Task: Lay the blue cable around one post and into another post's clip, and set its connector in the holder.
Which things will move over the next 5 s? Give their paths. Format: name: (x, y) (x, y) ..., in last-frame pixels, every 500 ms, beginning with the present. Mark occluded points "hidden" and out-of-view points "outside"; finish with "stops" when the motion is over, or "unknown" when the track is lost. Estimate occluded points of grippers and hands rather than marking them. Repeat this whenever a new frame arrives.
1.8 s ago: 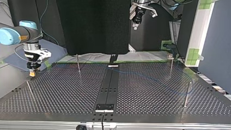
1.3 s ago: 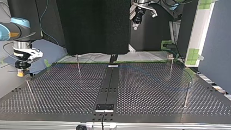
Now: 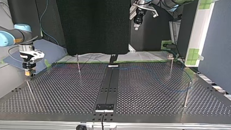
robot's right gripper: (30, 72) (31, 73) (30, 73) (28, 74) (28, 75) (29, 75) stops

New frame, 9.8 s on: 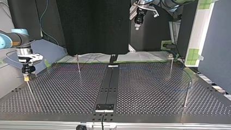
robot's right gripper: (30, 77) (30, 77) (31, 77) (29, 77) (28, 77) (26, 77) (24, 76) (21, 75) (18, 73) (12, 70) (22, 70)

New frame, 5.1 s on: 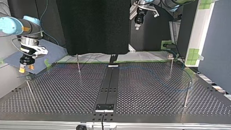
robot's left gripper: (136, 27) (136, 28) (135, 35) (133, 38) (137, 39) (141, 39) (149, 37) (145, 39) (142, 38) stops
robot's right gripper: (27, 69) (47, 58) (58, 53) (73, 46) (85, 46) (97, 37) (93, 43) (98, 45) (100, 44) stops

